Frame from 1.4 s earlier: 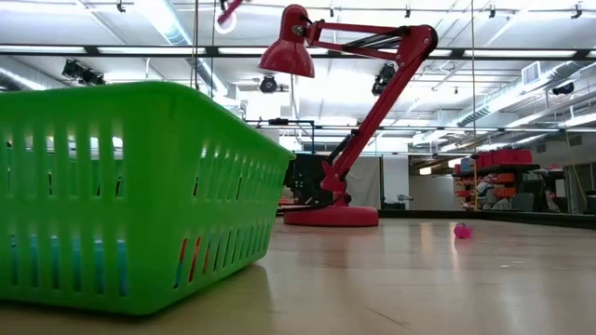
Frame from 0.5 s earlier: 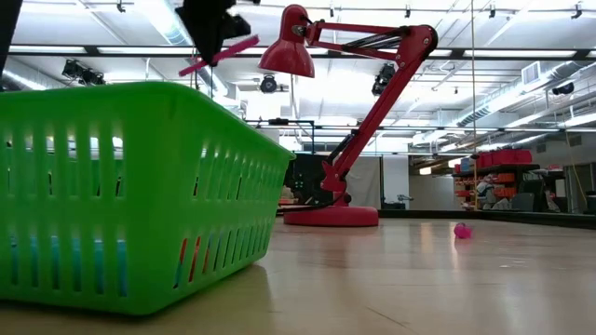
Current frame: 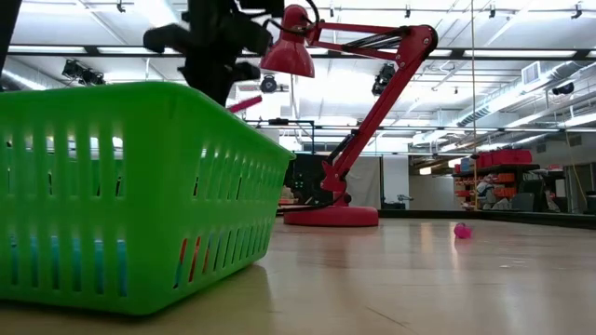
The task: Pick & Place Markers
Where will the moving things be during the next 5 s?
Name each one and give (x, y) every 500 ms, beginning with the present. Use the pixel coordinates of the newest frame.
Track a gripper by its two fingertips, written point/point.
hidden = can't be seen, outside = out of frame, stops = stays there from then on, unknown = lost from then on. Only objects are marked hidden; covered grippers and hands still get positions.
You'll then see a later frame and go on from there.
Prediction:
robot's left gripper: (221, 123)/(218, 122) (206, 181)/(203, 181) (199, 201)/(192, 202) (220, 182)/(209, 183) (275, 91)/(273, 78) outside outside outside outside outside outside
robot's right gripper: outside outside outside outside outside outside outside outside (476, 39)/(451, 49) (455, 85)/(434, 90) (463, 137)/(440, 141)

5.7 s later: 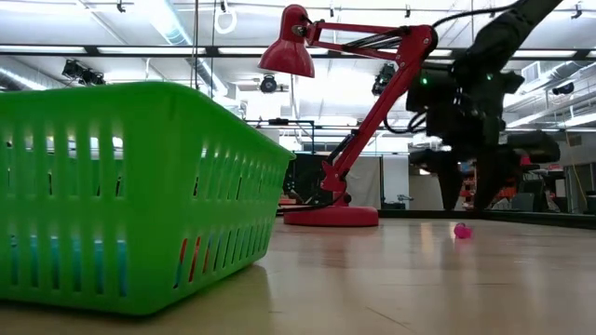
pink marker: (463, 231) (463, 231) (422, 225) (437, 176) (452, 128) (453, 221) (461, 224) stops
robot's right gripper: (476, 210)/(449, 209) (474, 232)/(453, 231) (470, 230)/(468, 230) (516, 196)/(515, 196) (499, 118)/(499, 118) (470, 53)/(470, 53) (470, 47)/(470, 47) (466, 67)/(451, 71) (475, 67)/(447, 69) (481, 124)/(452, 126) (482, 176)/(451, 176)

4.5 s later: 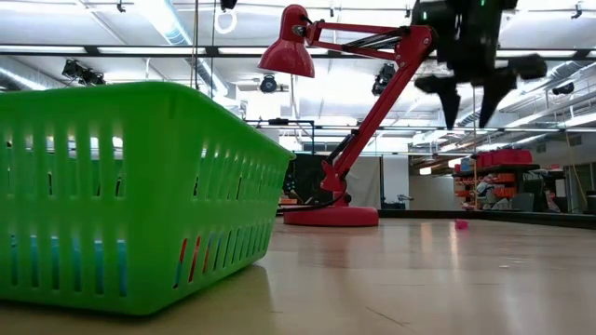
pink marker: (461, 224) (461, 224) (461, 224) (459, 224) (445, 221) (468, 205) (501, 152) (488, 80) (460, 23) hidden hidden
robot's right gripper: (481, 124)/(452, 126) (482, 176)/(451, 176) (472, 206)/(443, 206) (467, 222)/(446, 222) (463, 226)/(461, 226) (482, 204)/(481, 204) (519, 156)/(518, 156) (502, 84)/(501, 84) (466, 28)/(465, 29) outside outside

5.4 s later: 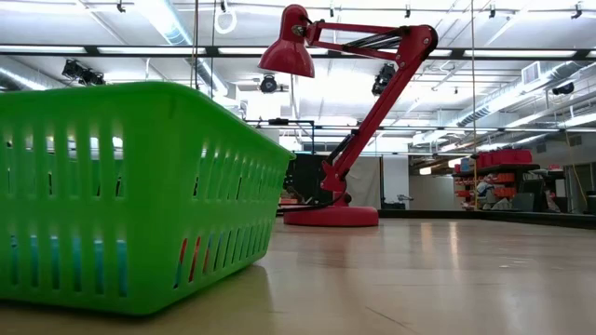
pink marker: hidden hidden hidden hidden hidden hidden hidden (259, 23) (252, 42) (233, 114) hidden
robot's left gripper: outside outside outside outside outside outside outside (240, 46)/(239, 44) (226, 65)/(225, 64) (208, 126)/(207, 125) (179, 180)/(176, 180)

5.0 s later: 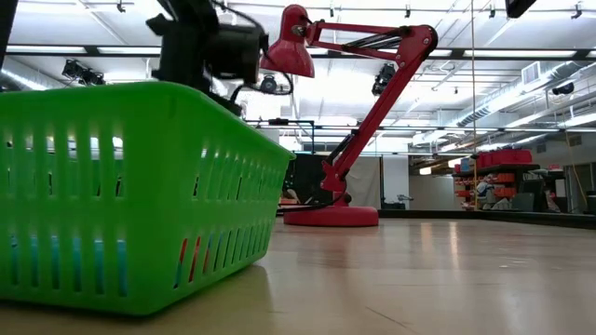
robot's left gripper: (179, 180)/(176, 180) (179, 194)/(176, 194) (185, 193)/(162, 195) (184, 193)/(162, 195) (178, 192)/(156, 194) (176, 192)/(154, 194) (173, 186)/(157, 183) (214, 112)/(204, 102) outside outside (196, 1)/(196, 1)
robot's right gripper: outside outside outside outside/(483, 21) (463, 49)/(458, 66) (452, 93)/(453, 107) (448, 105)/(450, 118) stops

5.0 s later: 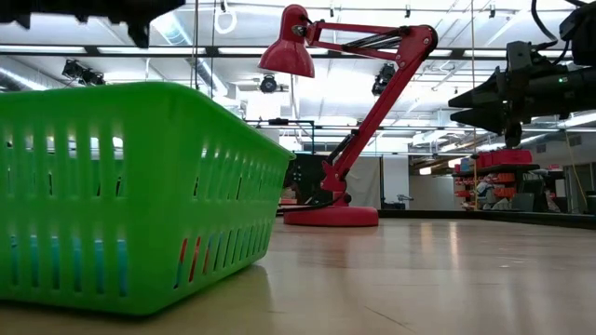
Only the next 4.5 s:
robot's left gripper: (196, 1)/(196, 1) (177, 39)/(177, 39) (175, 61)/(175, 61) (168, 56)/(168, 56) (167, 89)/(167, 88) stops

